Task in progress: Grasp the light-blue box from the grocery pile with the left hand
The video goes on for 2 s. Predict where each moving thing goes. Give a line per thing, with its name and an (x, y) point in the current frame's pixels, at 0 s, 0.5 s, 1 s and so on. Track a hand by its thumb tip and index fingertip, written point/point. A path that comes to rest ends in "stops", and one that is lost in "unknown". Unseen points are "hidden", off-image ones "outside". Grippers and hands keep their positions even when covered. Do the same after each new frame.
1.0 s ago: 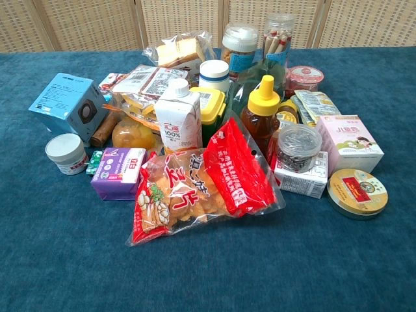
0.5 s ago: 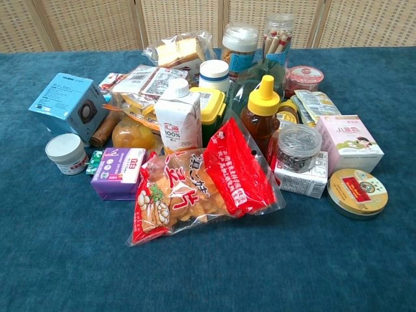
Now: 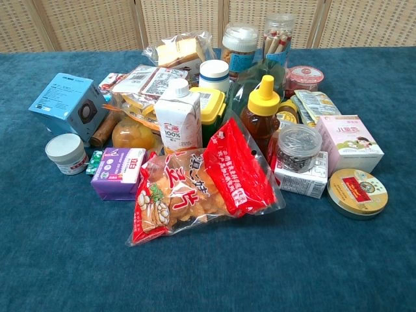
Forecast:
light-blue box: (68, 108) (68, 108) (70, 106) (55, 83) hidden
left robot hand: outside (0, 94)/(23, 47) (43, 114)/(66, 65) (43, 102)/(60, 50) outside

